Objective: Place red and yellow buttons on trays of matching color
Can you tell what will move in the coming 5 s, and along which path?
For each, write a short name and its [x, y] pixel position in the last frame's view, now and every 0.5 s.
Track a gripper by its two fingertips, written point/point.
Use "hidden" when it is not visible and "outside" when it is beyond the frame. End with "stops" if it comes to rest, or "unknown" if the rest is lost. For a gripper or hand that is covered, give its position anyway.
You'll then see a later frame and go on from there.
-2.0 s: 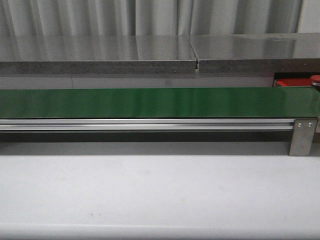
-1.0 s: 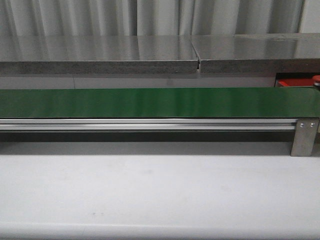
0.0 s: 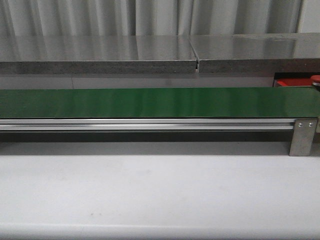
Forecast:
red push button: hidden hidden hidden hidden hidden hidden [2, 96] [5, 93] [12, 90] [21, 90] [31, 90]

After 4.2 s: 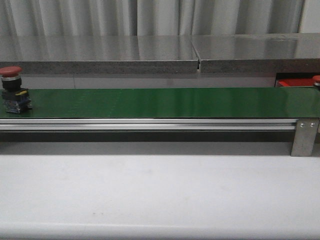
red push button: [15, 90] [25, 90] [35, 90] [46, 90] [58, 90] [69, 90] [80, 90] [91, 90] [102, 89] [114, 89] [126, 89]
yellow push button: hidden hidden hidden hidden hidden hidden hidden hidden [1, 95] [5, 89] [11, 88]
robot's right gripper: outside outside outside outside outside outside outside outside outside [245, 16]/[277, 15] [164, 56]/[189, 50]

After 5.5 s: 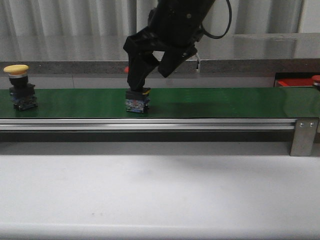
red push button: [137, 89] [146, 89] [176, 62] hidden hidden hidden hidden hidden hidden hidden hidden
yellow push button: [21, 88] [31, 88] [42, 88] [53, 88] [64, 88] [76, 87] [87, 87] [99, 87] [110, 87] [122, 87] [133, 87]
robot's right gripper: [130, 84]/[155, 75] [130, 82]/[145, 77] [148, 46]/[165, 43] [270, 21]/[288, 21] outside outside outside outside outside outside [277, 30]/[307, 31]

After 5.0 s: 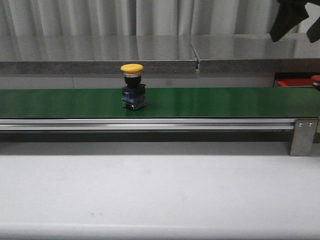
yellow push button: [133, 87] [143, 87] [153, 87] [166, 84] [184, 72] [216, 57] [318, 69] hidden hidden hidden hidden
robot's right gripper: [277, 30]/[307, 31] [220, 38]/[245, 37] [168, 64]/[189, 58] [152, 81]/[171, 74] [154, 69]/[168, 65] [208, 37]/[223, 35] outside outside outside outside outside

